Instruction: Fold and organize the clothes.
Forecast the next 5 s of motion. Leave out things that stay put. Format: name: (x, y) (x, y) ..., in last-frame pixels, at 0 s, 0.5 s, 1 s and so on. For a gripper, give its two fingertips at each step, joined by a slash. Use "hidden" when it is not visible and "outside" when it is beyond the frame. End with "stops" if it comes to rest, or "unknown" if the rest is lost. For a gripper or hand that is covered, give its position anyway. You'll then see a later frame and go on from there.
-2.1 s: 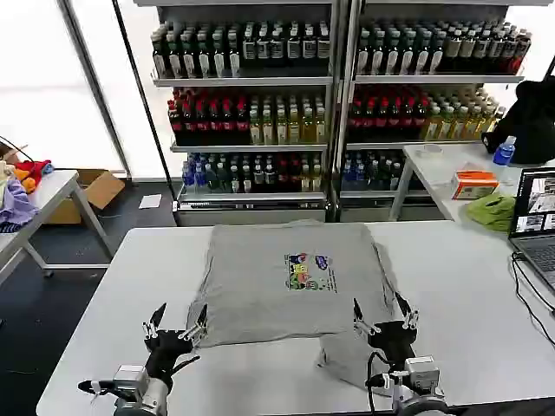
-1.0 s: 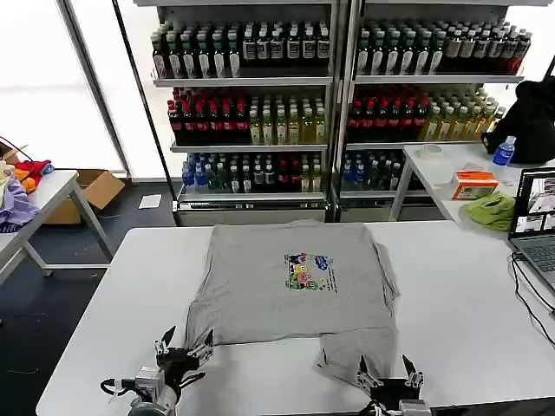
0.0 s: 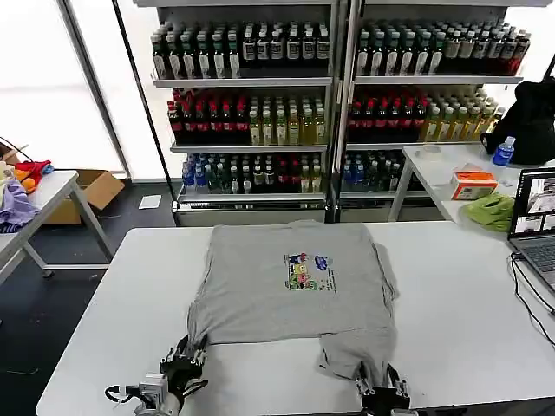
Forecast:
gray printed T-shirt: (297, 290) (297, 286) (297, 281) (294, 268) (293, 261) stops
robot's left gripper: (200, 338)/(200, 338) (202, 332)/(202, 332) (201, 308)/(202, 308) (199, 286)/(199, 286) (208, 273)/(208, 273) (212, 268)/(212, 268) (201, 264)/(227, 264) (194, 260)/(221, 260) (191, 260)/(219, 260) (192, 266)/(219, 266) (190, 280)/(217, 280)
robot's right gripper: (372, 368)/(372, 368) (369, 347)/(369, 347) (374, 310)/(374, 310) (373, 269)/(373, 269) (369, 246)/(369, 246) (364, 237)/(364, 237) (348, 243)/(376, 241) (351, 242)/(379, 243) (356, 234)/(384, 238) (363, 244)/(393, 248) (375, 273)/(405, 275)

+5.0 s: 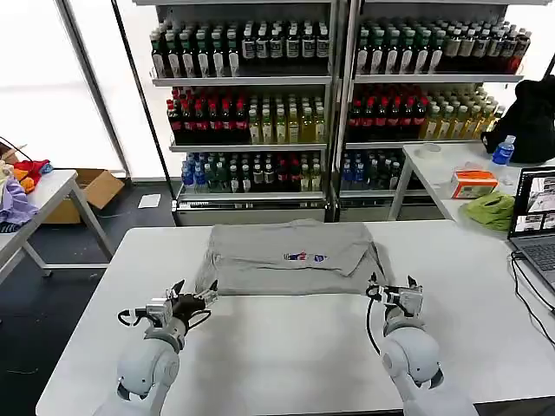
gray printed T-shirt: (293, 259) (293, 259) (295, 260) (297, 262) (297, 269) (299, 289) (302, 308) (302, 317) (303, 322) stops
robot's left gripper: (190, 280)/(217, 280) (188, 285)/(215, 285) (205, 289)/(205, 289) (209, 295)/(209, 295) (210, 295)/(210, 295) (196, 306)/(196, 306) (195, 343)/(195, 343) (173, 364)/(207, 366) (179, 359)/(214, 360) (168, 312)/(204, 313) (187, 269)/(217, 274)
robot's right gripper: (375, 273)/(405, 275) (375, 283)/(403, 285) (385, 293)/(385, 293) (387, 302)/(387, 302) (378, 294)/(378, 294) (393, 306)/(393, 306) (405, 339)/(405, 339) (394, 353)/(424, 350) (402, 347)/(440, 346) (418, 284)/(457, 285) (385, 236)/(415, 231)

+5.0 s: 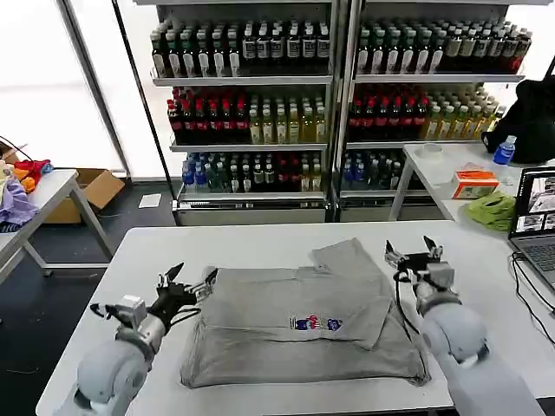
gray printed T-shirt: (303, 322) (303, 322) (303, 322) (303, 322) (300, 322) (299, 321) (297, 317) (297, 326) (297, 335) (297, 340) (297, 341)
robot's left gripper: (187, 269)/(217, 274) (196, 257)/(221, 261) (198, 265)/(223, 268) (212, 273)/(212, 273) (214, 279)/(214, 279) (210, 272)/(210, 272) (206, 259)/(206, 259) (201, 269)/(201, 269) (204, 293)/(204, 293) (210, 310)/(210, 310) (198, 311)/(225, 318)
robot's right gripper: (385, 236)/(415, 231) (357, 226)/(383, 221) (343, 239)/(366, 234) (352, 245)/(352, 245) (352, 252)/(352, 252) (352, 244)/(352, 244) (354, 228)/(354, 228) (366, 250)/(366, 250) (386, 287)/(386, 287) (394, 307)/(394, 307) (380, 316)/(411, 314)

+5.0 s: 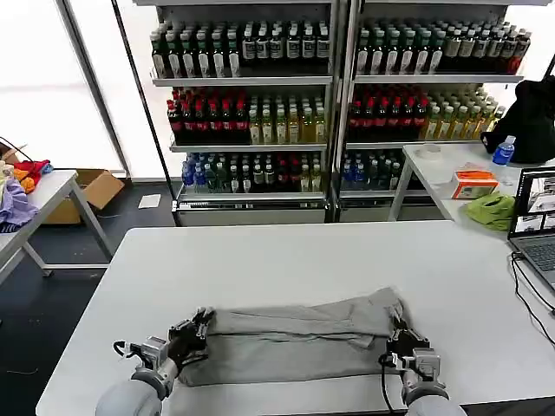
gray printed T-shirt: (297, 341) (297, 341) (297, 341) (297, 341) (293, 341) (283, 341) (146, 335) (162, 335) (182, 335) (190, 335) (192, 335)
robot's left gripper: (198, 311)/(225, 318) (188, 301)/(217, 307) (183, 313)/(213, 316) (202, 327)/(202, 327) (208, 331)/(208, 331) (192, 330)/(192, 330) (59, 309)/(59, 309) (76, 297)/(76, 297) (161, 304)/(161, 304) (212, 309)/(212, 309) (226, 306)/(226, 306)
robot's right gripper: (380, 316)/(411, 314) (382, 319)/(414, 318) (400, 286)/(436, 288) (404, 276)/(441, 278) (410, 267)/(447, 270) (410, 258)/(447, 261) (404, 245)/(441, 249) (412, 246)/(450, 251) (417, 260)/(456, 266) (422, 271)/(463, 278) (420, 276)/(461, 284)

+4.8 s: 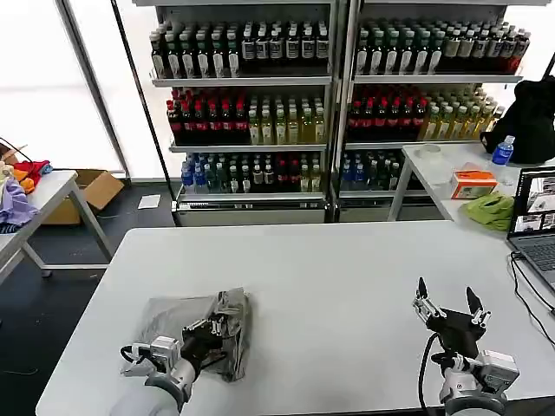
gray printed T-shirt: (191, 335) (193, 335) (195, 335) (197, 335) (197, 335) (198, 335) (199, 335) (170, 334) (82, 315) (126, 319) (169, 322)
robot's left gripper: (225, 311)/(225, 311) (219, 304)/(246, 308) (235, 298)/(263, 299) (189, 291)/(218, 290) (142, 306)/(174, 303) (145, 323)/(166, 320) (160, 330)/(160, 330) (140, 324)/(140, 324) (46, 291)/(46, 291) (111, 287)/(111, 287) (221, 304)/(221, 304)
robot's right gripper: (422, 276)/(463, 284) (418, 276)/(459, 283) (413, 277)/(453, 283) (395, 270)/(433, 274) (376, 262)/(412, 264) (371, 260)/(406, 262) (372, 261)/(407, 263) (374, 256)/(410, 258) (369, 254)/(404, 256) (381, 261)/(417, 264) (385, 270)/(421, 274)

